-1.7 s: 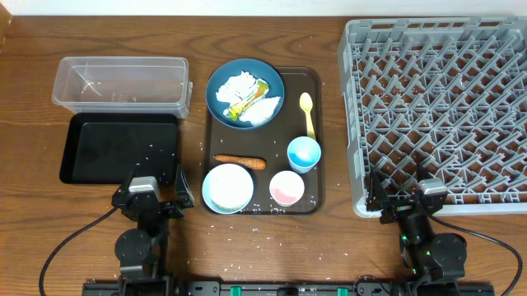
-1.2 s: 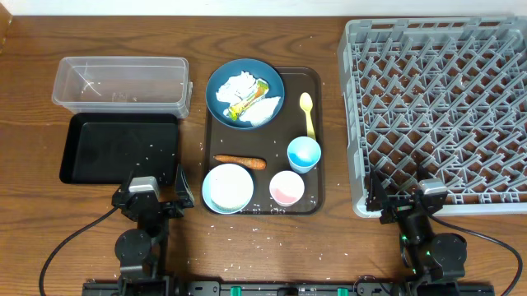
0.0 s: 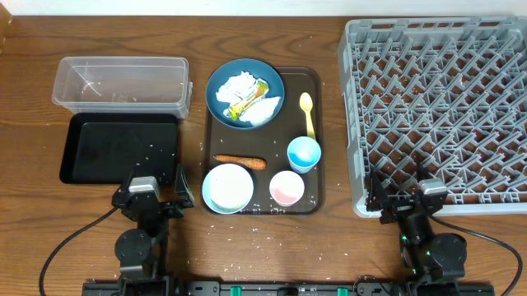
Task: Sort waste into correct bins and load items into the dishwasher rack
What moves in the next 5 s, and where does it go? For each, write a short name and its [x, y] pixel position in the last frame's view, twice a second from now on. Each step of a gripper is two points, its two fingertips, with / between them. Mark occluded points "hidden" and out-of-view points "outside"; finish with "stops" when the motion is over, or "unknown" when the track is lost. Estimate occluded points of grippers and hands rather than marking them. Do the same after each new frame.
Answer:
crumpled white napkin: [236, 88] [236, 88] [236, 88] [236, 88] [236, 88] [236, 89] [239, 93] [229, 84] [163, 76] [124, 80] [122, 87]
yellow-green snack wrapper: [247, 99] [247, 99] [247, 99] [247, 99] [247, 100] [247, 100] [246, 100] [228, 84] [164, 75] [131, 80] [136, 84]
folded white napkin: [260, 111] [260, 111] [260, 111] [260, 111] [260, 111] [260, 111] [257, 110] [243, 85] [184, 67] [152, 72] [156, 81]
robot's left gripper: [135, 172]/[178, 167] [134, 171]/[178, 166] [139, 162]/[184, 162] [166, 86]/[210, 93] [232, 57]/[267, 70] [238, 82]/[268, 97] [243, 93]/[260, 101] [243, 86]/[244, 87] [143, 41]/[148, 40] [119, 72]/[146, 66] [150, 80]/[180, 76]
robot's right gripper: [372, 172]/[415, 166] [374, 171]/[417, 166] [378, 166]/[423, 160] [377, 143]/[423, 139] [365, 150]/[407, 145] stops

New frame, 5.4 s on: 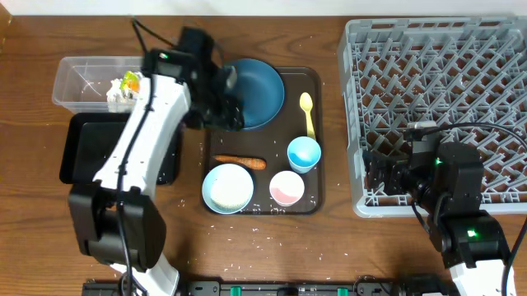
light blue bowl: [227, 189] [227, 189] [227, 187] [224, 182] [204, 167] [167, 156] [134, 142] [124, 127] [117, 122] [118, 117] [124, 109]
white rice: [230, 187] [229, 187] [228, 186] [225, 183] [206, 169] [167, 159] [131, 154] [124, 154] stops
carrot: [241, 162] [241, 162] hidden hidden [245, 153] stops
robot's left gripper: [214, 125]/[241, 127] [236, 168]/[258, 170] [240, 171]/[252, 172] [245, 179]/[249, 179] [242, 168]/[243, 168] [178, 145]/[178, 145] [139, 128]/[139, 128] [121, 120]/[121, 120] [107, 107]/[106, 107] [103, 105]/[103, 105] [115, 92]/[115, 92]

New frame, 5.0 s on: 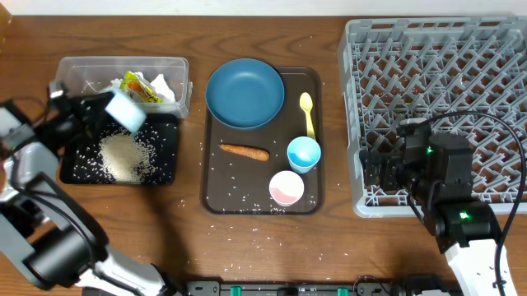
light blue bowl: [124, 109] [203, 100] [231, 154] [231, 174] [235, 173] stops
light blue cup: [304, 155] [304, 155] [304, 155] [304, 155] [304, 155] [303, 155] [302, 155] [294, 138] [293, 122] [300, 116] [300, 115]
robot's left gripper: [115, 92]/[115, 92] [206, 77]/[206, 76] [252, 148]/[253, 148] [250, 178]/[255, 179] [246, 163]/[268, 168] [268, 140]/[291, 148] [282, 147]/[290, 150] [285, 137]/[286, 137] [271, 107]/[272, 107] [283, 109]/[283, 109] [284, 111]/[284, 111]
robot's right gripper: [360, 153]/[401, 149] [360, 153]/[401, 149] [360, 153]/[401, 149] [360, 154]/[400, 150] [360, 154]/[400, 150] [360, 154]/[400, 150] [360, 155]/[400, 151] [360, 151]/[400, 147] [342, 125]/[377, 110] [334, 125]/[364, 97] [303, 135]/[323, 98]

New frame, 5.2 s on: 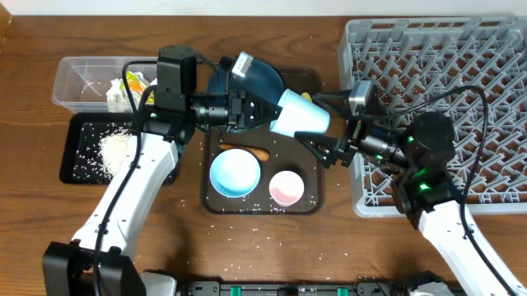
light blue cup: [301, 115] [317, 107] [334, 99] [354, 98] [397, 118] [411, 143] [402, 154] [394, 152] [385, 150] [381, 161] [379, 164]
robot's left gripper: [284, 112]/[284, 111] [283, 111]/[284, 111] [283, 112]/[284, 111] [274, 108]/[278, 106] [227, 120]/[235, 118] [212, 134]/[221, 131] [208, 134]/[217, 132] [207, 134]/[217, 132] [207, 134]/[217, 132] [207, 135]/[217, 133] [235, 150]/[249, 151]
robot's right gripper: [295, 133]/[311, 98] [294, 131]/[304, 106] [298, 127]/[308, 103] [350, 106]/[363, 99] [393, 120]/[416, 124] [405, 149]/[431, 156] [392, 149]/[417, 153] [384, 140]/[409, 142] [379, 146]/[404, 147] [363, 154]/[399, 153] [368, 137]/[411, 136]

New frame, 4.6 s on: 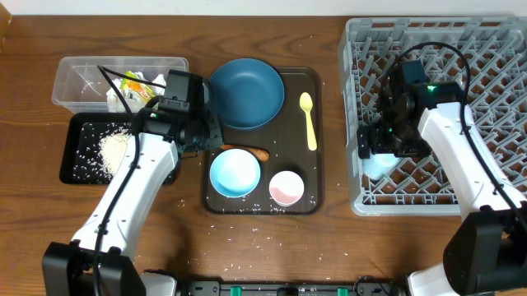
pink cup: [287, 188] [287, 188] [287, 188] [282, 173] [278, 146] [275, 126] [269, 123] [279, 119] [346, 109] [431, 141] [435, 150]
robot's left gripper: [207, 135]/[217, 133] [244, 155]/[261, 158] [264, 173]/[285, 182] [270, 179]/[271, 179] [264, 134]/[265, 134] [262, 123]/[262, 123] [259, 120]/[259, 120] [259, 118]/[259, 117] [247, 113]/[255, 111] [222, 120]/[237, 118] [220, 122]/[235, 120]
robot's right gripper: [360, 154]/[401, 153] [369, 133]/[413, 133] [369, 131]/[413, 130] [368, 130]/[412, 130] [315, 105]/[339, 89] [284, 128]/[291, 98] [270, 138]/[271, 110] [272, 132]/[274, 110] [353, 117]/[369, 118] [422, 142]/[451, 148] [425, 147]/[451, 153]

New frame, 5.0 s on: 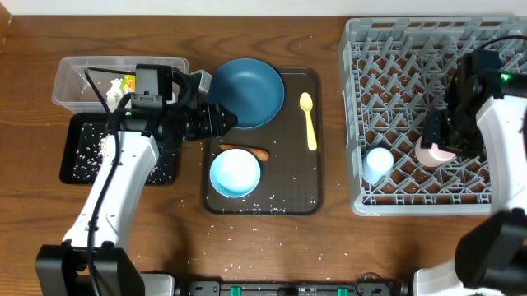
light blue bowl: [235, 173] [235, 173] [235, 173] [235, 173] [244, 155] [256, 133] [322, 68] [384, 32] [399, 34] [384, 47] [374, 70]
pink cup: [435, 150] [428, 157] [424, 162] stops
robot's left gripper: [220, 122]/[235, 120] [220, 123]/[235, 120] [187, 117]/[204, 113] [145, 135]/[164, 127] [147, 144]/[168, 134] [143, 148]/[174, 132] stops
robot's right gripper: [425, 147]/[451, 153] [410, 146]/[454, 158] [329, 91]/[362, 89] [250, 158]/[271, 152] [254, 164]/[260, 162] [260, 168]/[260, 168] [373, 62]/[373, 62] [430, 30]/[430, 30] [407, 35]/[407, 35] [393, 44]/[395, 43] [355, 49]/[380, 35]

